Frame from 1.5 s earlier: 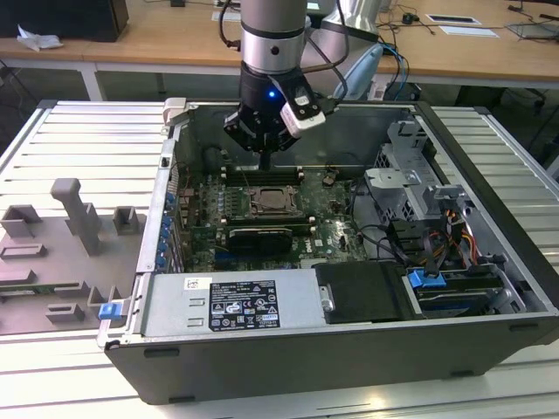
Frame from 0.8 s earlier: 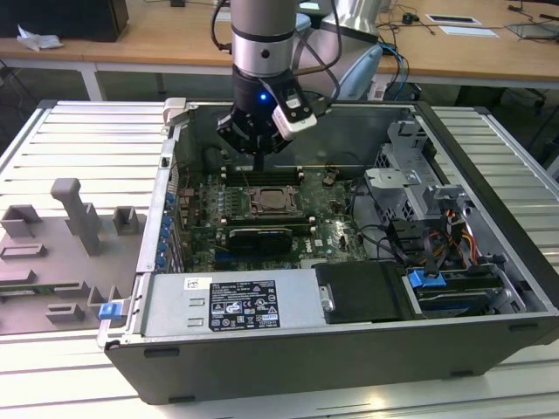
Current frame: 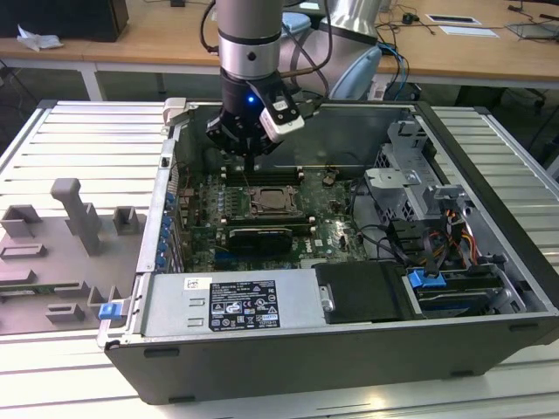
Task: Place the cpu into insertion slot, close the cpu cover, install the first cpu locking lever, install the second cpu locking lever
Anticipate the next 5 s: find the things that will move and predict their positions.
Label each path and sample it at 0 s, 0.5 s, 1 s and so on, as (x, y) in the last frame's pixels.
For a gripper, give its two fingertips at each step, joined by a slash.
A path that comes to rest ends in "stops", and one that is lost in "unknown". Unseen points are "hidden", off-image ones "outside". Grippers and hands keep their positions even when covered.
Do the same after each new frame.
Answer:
gripper: (249, 174)/(248, 174) (241, 174)/(240, 174) (235, 175)/(235, 175) (231, 171)/(231, 171) (231, 170)/(230, 170) (230, 169)/(230, 169) (233, 169)/(232, 169) (236, 168)/(236, 168) (239, 168)/(238, 168) (244, 169)/(244, 169) (250, 169)/(250, 169)

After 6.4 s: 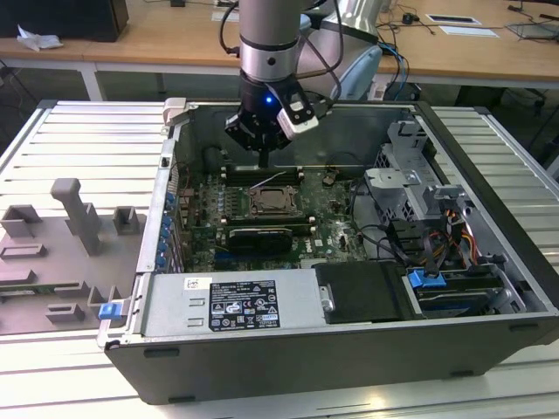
gripper: (264, 167)/(263, 167) (265, 171)/(264, 171) (267, 174)/(267, 174) (271, 175)/(271, 175) (273, 175)/(272, 175) (275, 177)/(275, 177) (276, 178)/(276, 178) (277, 180)/(277, 180) (279, 182)/(279, 182) stops

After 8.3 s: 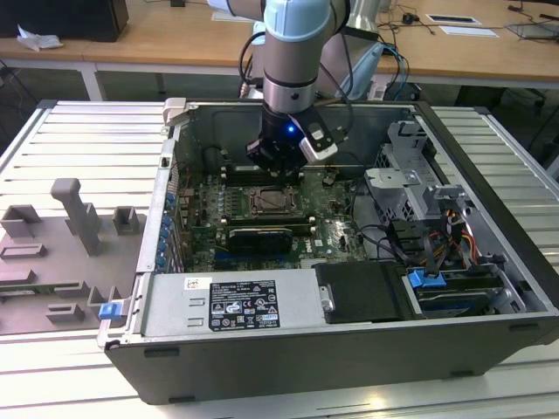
gripper: (280, 185)/(280, 186) (280, 186)/(280, 186) (280, 187)/(280, 187) (280, 188)/(280, 188) (281, 184)/(281, 184) (280, 178)/(280, 178) (277, 176)/(276, 176) stops

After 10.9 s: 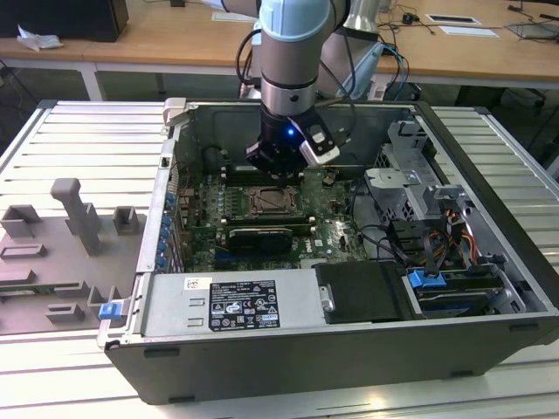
metal CPU locking lever: (275, 203) (275, 203) (275, 203) (275, 203) (275, 203) (275, 204) (275, 204) (273, 208) (273, 211) stops
gripper: (282, 187)/(281, 187) (282, 180)/(282, 180) (283, 189)/(283, 189) (283, 196)/(283, 196) (283, 201)/(283, 201) (284, 206)/(283, 206) (275, 209)/(274, 209) (262, 213)/(262, 213) (257, 212)/(256, 212) stops

